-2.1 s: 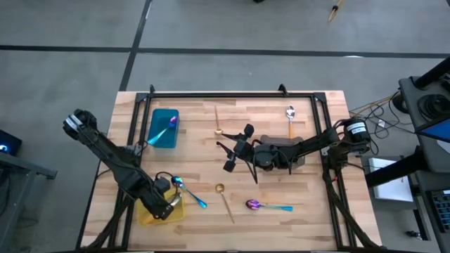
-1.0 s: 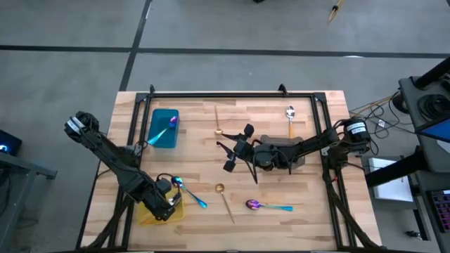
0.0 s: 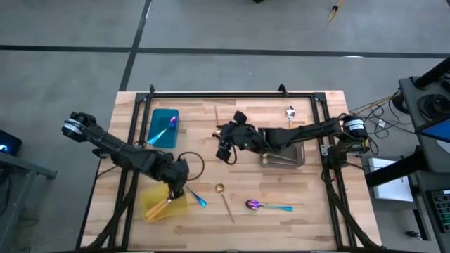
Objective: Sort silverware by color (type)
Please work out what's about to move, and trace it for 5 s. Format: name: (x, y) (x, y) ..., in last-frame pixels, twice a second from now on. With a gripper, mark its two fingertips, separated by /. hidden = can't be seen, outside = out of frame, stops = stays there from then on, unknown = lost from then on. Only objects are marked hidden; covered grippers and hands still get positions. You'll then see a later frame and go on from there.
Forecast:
yellow plastic bin: (164, 203) (164, 203) (161, 205) (157, 209) (153, 214) (153, 212) (152, 209) stops
silver spoon with wooden handle: (165, 205) (165, 205) (162, 208) (158, 212) (155, 216) (155, 214) (153, 213) stops
silver spoon with wooden handle: (164, 202) (164, 202) (161, 205) (157, 210) (153, 214) (153, 212) (153, 209) stops
robot's left gripper: (179, 178)/(181, 182) (185, 172)/(186, 176) (183, 174)/(184, 178) (178, 187)/(178, 191) (171, 194)/(171, 197) (149, 208)/(149, 212) (145, 201)/(145, 204) (152, 201)/(152, 205) (181, 175)/(181, 179) (187, 161)/(187, 164) (195, 134)/(195, 138)
robot's right gripper: (213, 133)/(216, 127) (216, 132)/(219, 126) (219, 134)/(222, 128) (219, 134)/(222, 128) (220, 134)/(223, 128) (220, 134)/(223, 128) (220, 134)/(223, 128) (220, 135)/(223, 129) (226, 144)/(228, 138) (239, 150)/(242, 145) (257, 132)/(260, 127)

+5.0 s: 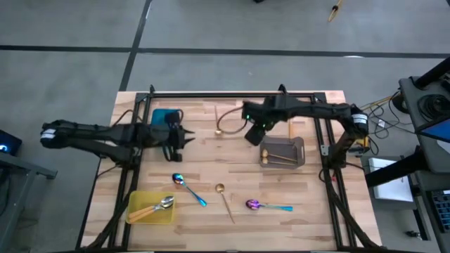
silver spoon with wooden handle: (290, 122) (290, 122) (290, 122) (290, 122) (290, 122) (290, 120) (275, 113) (251, 103) (238, 114) (231, 120) (229, 126)
robot's left gripper: (195, 134)/(195, 138) (192, 121)/(193, 125) (192, 121)/(193, 124) (192, 120)/(193, 124) (192, 120)/(193, 124) (193, 120)/(194, 123) (197, 123)/(198, 127) (203, 119)/(204, 122) (219, 117)/(221, 121) (225, 123)/(227, 130) (231, 130)/(231, 136)
robot's right gripper: (257, 132)/(260, 127) (270, 112)/(274, 109) (284, 115)/(289, 113) (290, 121)/(296, 118) (286, 123)/(291, 122) (285, 119)/(286, 119) (275, 98)/(275, 98) (250, 99)/(250, 99) (237, 111)/(237, 111) (230, 119)/(230, 118) (228, 125)/(228, 124)

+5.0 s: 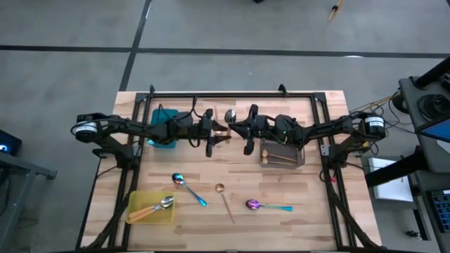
silver spoon with wooden handle: (229, 126) (221, 130) (213, 133) (201, 143) (172, 176) (155, 201) (153, 207) stops
robot's left gripper: (231, 130)/(231, 136) (230, 132)/(230, 133) (215, 125)/(215, 126) (205, 137)/(205, 138) (187, 152)/(187, 152) (157, 187)/(157, 187) (136, 206)/(136, 206) (126, 210)/(126, 211) (132, 207)/(132, 208) (136, 206)/(136, 208) (139, 205)/(139, 207)
robot's right gripper: (228, 125)/(228, 124) (228, 126)/(228, 126) (226, 130)/(228, 124) (232, 136)/(233, 127) (233, 136)/(234, 127) (234, 142)/(234, 133) (232, 148)/(232, 139) stops

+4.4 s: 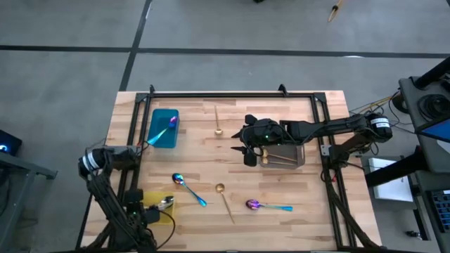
robot's left gripper: (135, 206)/(135, 208) (139, 205)/(139, 207) (139, 206)/(139, 208) (141, 212)/(142, 216) (152, 205)/(152, 206) (144, 206)/(144, 207) (142, 202)/(146, 208) (143, 201)/(146, 208) (143, 202)/(147, 208) stops

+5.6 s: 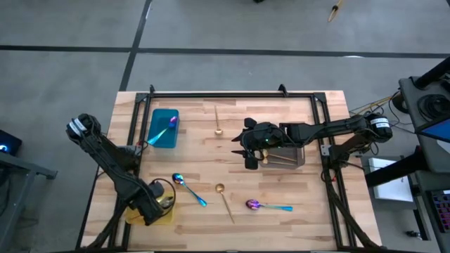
robot's left gripper: (144, 205)/(146, 208) (148, 208)/(150, 212) (144, 202)/(147, 208) (145, 203)/(149, 209) (146, 205)/(148, 208) (147, 207)/(147, 208) (147, 209)/(147, 209) (153, 210)/(153, 210) (152, 206)/(154, 209) (154, 209)/(155, 213) (178, 195)/(178, 198)

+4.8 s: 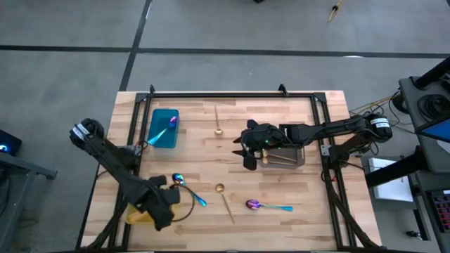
robot's left gripper: (168, 203)/(169, 207) (188, 179)/(187, 183) (190, 155)/(190, 159) (188, 117)/(189, 121) stops
robot's right gripper: (232, 152)/(233, 143) (233, 144)/(235, 136) (233, 131)/(237, 123) (228, 119)/(231, 111) (217, 117)/(216, 109) (211, 114)/(211, 107) (210, 118)/(210, 114) (210, 113)/(210, 112) (212, 114)/(212, 114) (225, 114)/(225, 113) (234, 119)/(234, 119)

